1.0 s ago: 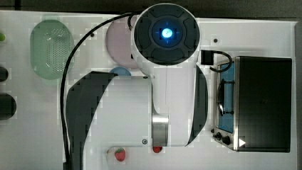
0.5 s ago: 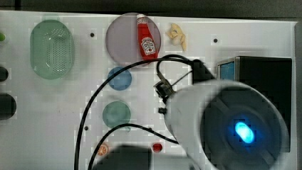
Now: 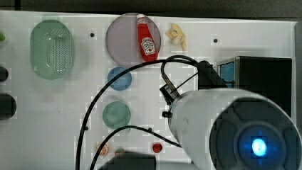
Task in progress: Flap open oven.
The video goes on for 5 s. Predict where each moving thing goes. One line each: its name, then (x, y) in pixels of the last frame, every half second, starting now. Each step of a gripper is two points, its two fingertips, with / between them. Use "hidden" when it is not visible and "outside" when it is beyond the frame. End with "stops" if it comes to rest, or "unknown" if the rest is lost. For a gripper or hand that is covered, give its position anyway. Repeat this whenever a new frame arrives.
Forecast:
blue oven door with black handle: (226, 97) (226, 97) (226, 97) (226, 97) (226, 97) (226, 97) (226, 97) (215, 97) (203, 96) (200, 95) (200, 95)
gripper: (183, 116)/(172, 102) (186, 117)/(180, 108) (217, 118)/(209, 111) (233, 112)/(225, 109) (236, 104)/(228, 102) (233, 103)/(225, 102) (231, 102)/(223, 101) (217, 96)/(210, 96) (188, 95)/(182, 95) (181, 96)/(176, 97) (175, 89)/(169, 87)

